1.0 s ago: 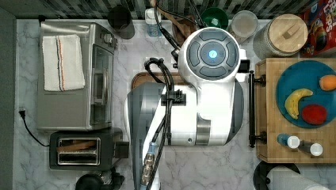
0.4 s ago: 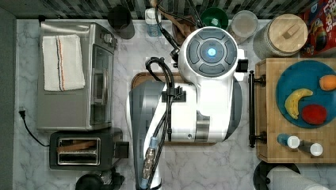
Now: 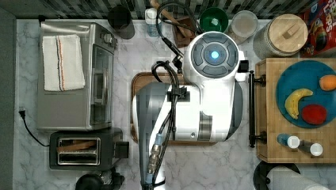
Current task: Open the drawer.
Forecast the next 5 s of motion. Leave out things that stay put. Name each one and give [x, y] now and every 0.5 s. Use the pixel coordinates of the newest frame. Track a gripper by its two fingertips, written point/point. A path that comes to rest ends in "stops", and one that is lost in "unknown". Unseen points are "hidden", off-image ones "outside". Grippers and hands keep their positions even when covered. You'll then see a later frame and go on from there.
wooden drawer with black handle: [285, 109] [285, 109] [285, 109] [285, 109] [285, 109] [285, 109] [285, 109] [285, 109] [285, 109] [278, 109] [268, 109]
gripper: [209, 86]/[187, 67] [218, 95]/[190, 89] [245, 103]/[217, 100] [267, 96]/[239, 92] [271, 97]/[245, 97] [271, 103]/[246, 102] [267, 114]/[243, 111] [265, 111]/[242, 108] [259, 110]/[237, 108] [259, 110]/[237, 107] [257, 110]/[235, 106]

